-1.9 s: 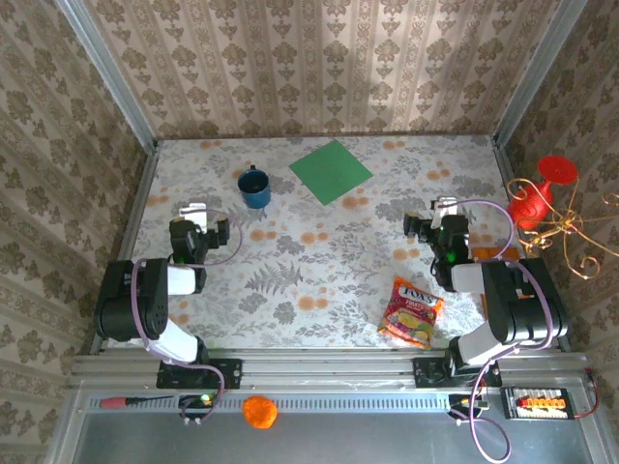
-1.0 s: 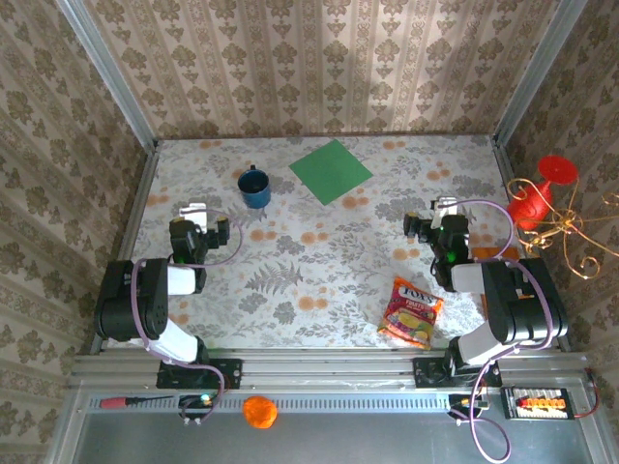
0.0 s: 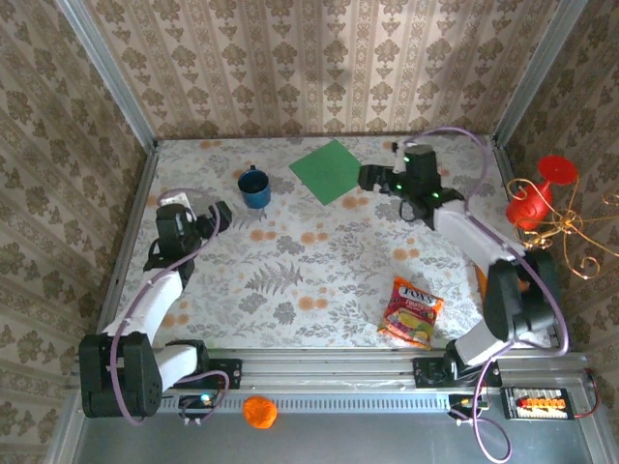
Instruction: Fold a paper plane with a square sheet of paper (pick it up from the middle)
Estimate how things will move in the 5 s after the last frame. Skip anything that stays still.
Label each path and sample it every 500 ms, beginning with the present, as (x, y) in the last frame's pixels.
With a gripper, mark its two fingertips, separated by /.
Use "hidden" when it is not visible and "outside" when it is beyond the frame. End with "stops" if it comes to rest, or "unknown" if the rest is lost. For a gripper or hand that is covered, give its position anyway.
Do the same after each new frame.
green paper sheet: (331, 171) (331, 171) (331, 171) (335, 180) (340, 228) (342, 251) (339, 249) (335, 250) (327, 253) (321, 255) (321, 255)
robot's left gripper: (194, 219)/(223, 206) (244, 236)/(271, 228) (262, 232)/(290, 225) (263, 232)/(290, 224) (269, 233)/(296, 225) (310, 243)/(325, 239) (312, 254)/(325, 250) (303, 245)/(317, 240) (299, 239)/(318, 232) (299, 241)/(327, 239) (307, 246)/(337, 253)
robot's right gripper: (366, 171)/(397, 173) (331, 173)/(351, 177) (330, 178)/(342, 180) (331, 186)/(345, 189) (347, 249)/(360, 256) (352, 218)/(364, 225) (348, 224)/(358, 227) (348, 234)/(360, 237) (340, 253)/(353, 260) (359, 215)/(379, 225) (375, 221)/(402, 232)

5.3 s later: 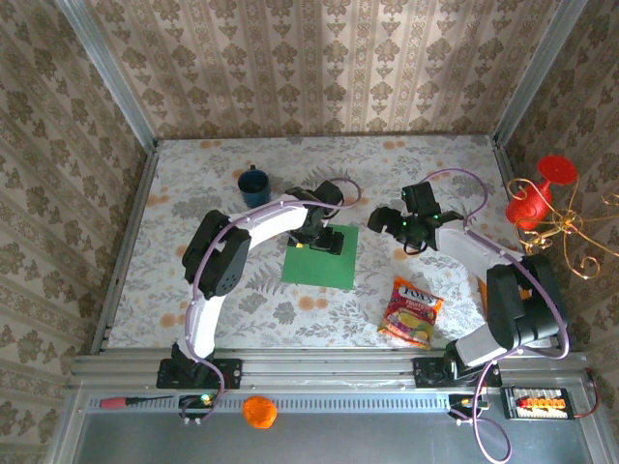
green paper sheet: (321, 255) (321, 255) (321, 255) (321, 254) (318, 253) (313, 253) (314, 252) (318, 248) (329, 232) (335, 243) (332, 250)
robot's left gripper: (304, 245)/(333, 251) (308, 248)/(336, 253) (308, 249)/(335, 255) (309, 249)/(333, 254) (306, 249)/(332, 253) (299, 243)/(327, 247) (301, 243)/(327, 245) (304, 243)/(323, 244) (322, 225)/(330, 223) (328, 237)/(333, 234) (322, 245)/(327, 242)
robot's right gripper: (375, 223)/(401, 234) (375, 226)/(401, 237) (375, 227)/(401, 238) (375, 228)/(401, 238) (375, 227)/(401, 238) (375, 228)/(401, 238) (375, 228)/(401, 238) (375, 227)/(401, 238) (372, 225)/(397, 236) (361, 223)/(377, 231) (344, 250)/(347, 252)

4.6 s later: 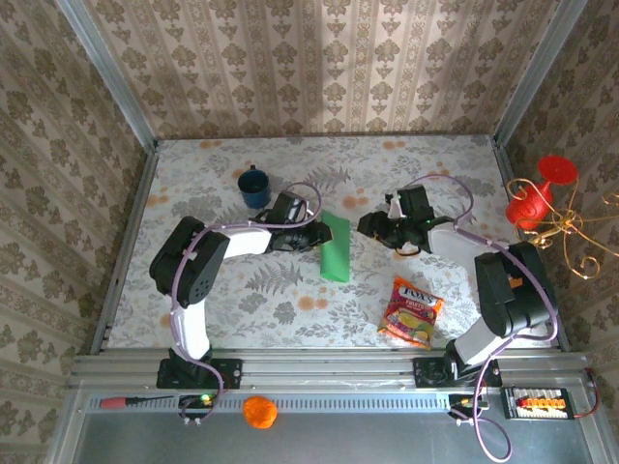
robot's left gripper: (326, 240)/(332, 237) (322, 245)/(327, 242) (320, 245)/(328, 242) (311, 253)/(329, 250) (312, 254)/(324, 252) (310, 255)/(319, 255) stops
robot's right gripper: (359, 228)/(371, 234) (341, 251)/(344, 252) (342, 255)/(344, 257) (342, 255)/(345, 257) (341, 252)/(346, 254) (347, 235)/(353, 238) (351, 238)/(358, 241) (357, 233)/(364, 237) (357, 233)/(364, 237) (357, 235)/(363, 238) (351, 242)/(356, 245)

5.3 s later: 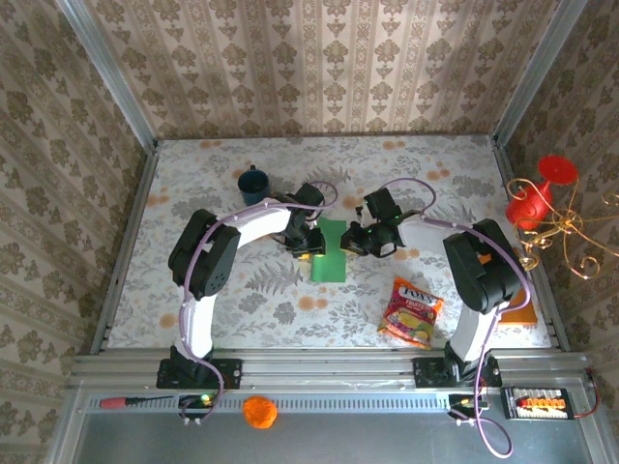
robot's left gripper: (309, 256)/(319, 255) (309, 256)/(319, 255) (309, 254)/(320, 253) (324, 237)/(330, 236) (333, 250)/(333, 250) (327, 252)/(327, 252) (298, 247)/(298, 247) (329, 245)/(329, 245) (311, 235)/(312, 235) (323, 229)/(323, 229) (320, 228)/(320, 228)
robot's right gripper: (342, 247)/(344, 248) (339, 256)/(339, 256) stops

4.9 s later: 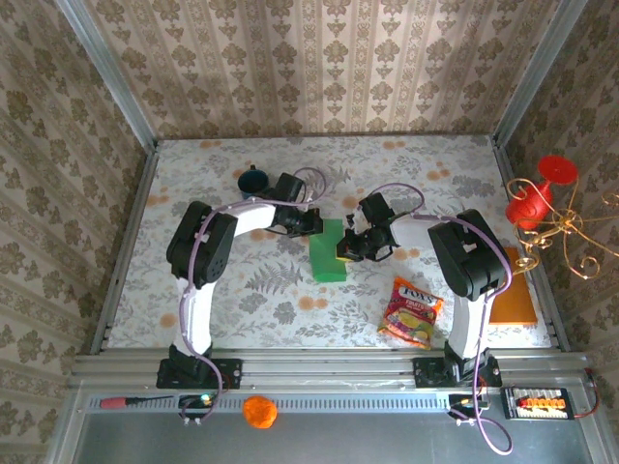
robot's left gripper: (321, 230)/(322, 230) (315, 219)/(315, 219) (309, 208)/(309, 208) (322, 251)/(322, 251) (322, 255)/(323, 255) (304, 257)/(304, 257) (322, 260)/(322, 260) (300, 269)/(300, 269) (323, 267)/(323, 267) (311, 278)/(311, 278) (295, 265)/(295, 264)

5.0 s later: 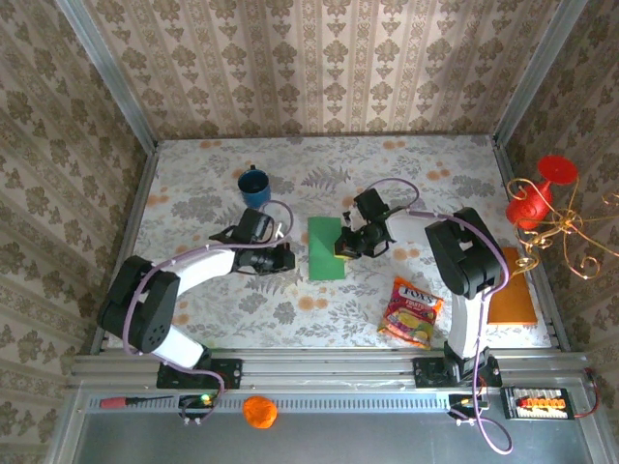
robot's left gripper: (295, 265)/(295, 265) (304, 245)/(309, 242) (311, 241)/(317, 238) (310, 242)/(316, 239) (310, 243)/(316, 239) (310, 242)/(316, 239) (310, 240)/(315, 237) (314, 237)/(316, 236) (316, 239)/(317, 239) stops
robot's right gripper: (338, 255)/(338, 255) (337, 243)/(345, 244) (349, 260)/(362, 266) (343, 264)/(353, 271) (340, 267)/(347, 272) (338, 266)/(342, 269) (344, 271)/(344, 271) (347, 274)/(347, 274) (337, 262)/(337, 262) (328, 258)/(328, 258) (327, 255)/(327, 255)

